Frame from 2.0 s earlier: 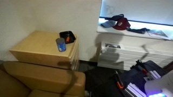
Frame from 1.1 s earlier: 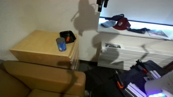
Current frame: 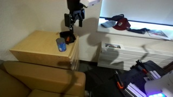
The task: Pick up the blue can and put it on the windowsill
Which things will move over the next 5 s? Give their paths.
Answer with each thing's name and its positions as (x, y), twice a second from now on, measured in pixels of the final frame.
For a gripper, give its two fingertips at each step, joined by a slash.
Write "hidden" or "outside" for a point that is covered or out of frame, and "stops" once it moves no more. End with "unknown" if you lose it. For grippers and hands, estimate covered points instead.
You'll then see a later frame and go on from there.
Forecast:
gripper: (80, 26)/(72, 32) (79, 29)/(70, 34) (68, 33)/(57, 37) (66, 33)/(55, 36) (62, 33)/(50, 35) (63, 36)/(52, 38) (66, 38)/(56, 40) (66, 39)/(56, 41) (65, 41)/(55, 43) (66, 41)/(56, 44) (65, 42)/(56, 44)

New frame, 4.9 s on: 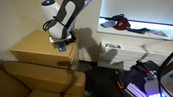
blue can: (61, 45) (60, 40) (60, 35) (67, 28) (88, 18) (102, 16) (109, 19) (116, 19) (123, 20) (120, 20) (117, 25)
gripper: (66, 41)/(56, 44) (65, 42)/(57, 44) (64, 38)/(55, 40) (70, 22)/(61, 24) (95, 12)/(86, 13) (103, 12)/(93, 12) (122, 15)/(113, 15) (137, 12)/(128, 12) (131, 19)/(124, 18) (123, 20)/(119, 18) (119, 25)/(116, 22)

